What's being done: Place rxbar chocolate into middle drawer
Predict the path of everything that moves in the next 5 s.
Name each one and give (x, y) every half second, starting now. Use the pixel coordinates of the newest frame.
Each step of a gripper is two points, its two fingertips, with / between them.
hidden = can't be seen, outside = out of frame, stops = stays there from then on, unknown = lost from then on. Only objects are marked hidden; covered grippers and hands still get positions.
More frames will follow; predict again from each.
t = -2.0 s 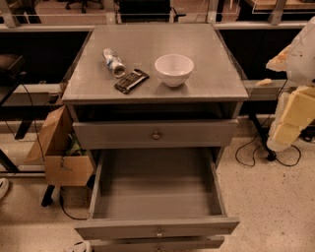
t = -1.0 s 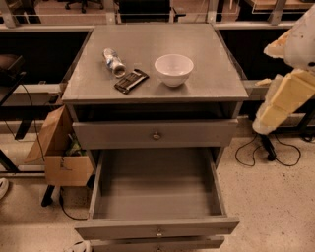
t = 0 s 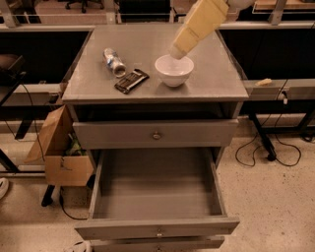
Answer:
white robot gripper with yellow fingers: (175, 55)/(193, 9) (145, 61)/(160, 31) (110, 70)/(123, 52) (94, 75)/(109, 60) (95, 76)/(110, 62) (99, 80)/(114, 66) (102, 85)/(119, 71) (106, 89)/(124, 77) (109, 91)/(127, 81) (111, 91)/(128, 83) (114, 91)/(128, 86)

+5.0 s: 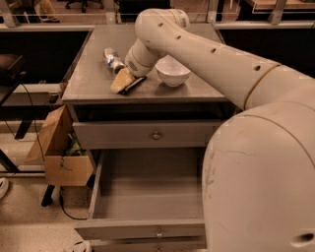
dark rxbar chocolate bar: (131, 82) (131, 82) (132, 82) (132, 83) (133, 86) (140, 98) (157, 128) (166, 152) (161, 166) (150, 176) (139, 185)
white robot gripper with yellow fingers: (114, 91)/(128, 86) (116, 89)/(126, 87) (118, 88)/(126, 87) (118, 89)/(126, 88) (119, 92)/(128, 90) (127, 104)/(135, 99) (147, 134)/(152, 120) (157, 157)/(163, 145) (153, 171)/(159, 160) (142, 181)/(148, 170) (130, 190)/(137, 179)

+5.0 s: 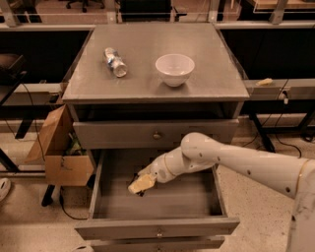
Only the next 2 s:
dark rxbar chocolate bar: (139, 185) (128, 198) (122, 201) (129, 196) (138, 192)
white robot gripper with yellow fingers: (130, 190)/(137, 179) (119, 202)/(125, 194) (112, 204)/(118, 198) (119, 197)/(125, 193) (129, 193)/(134, 189)

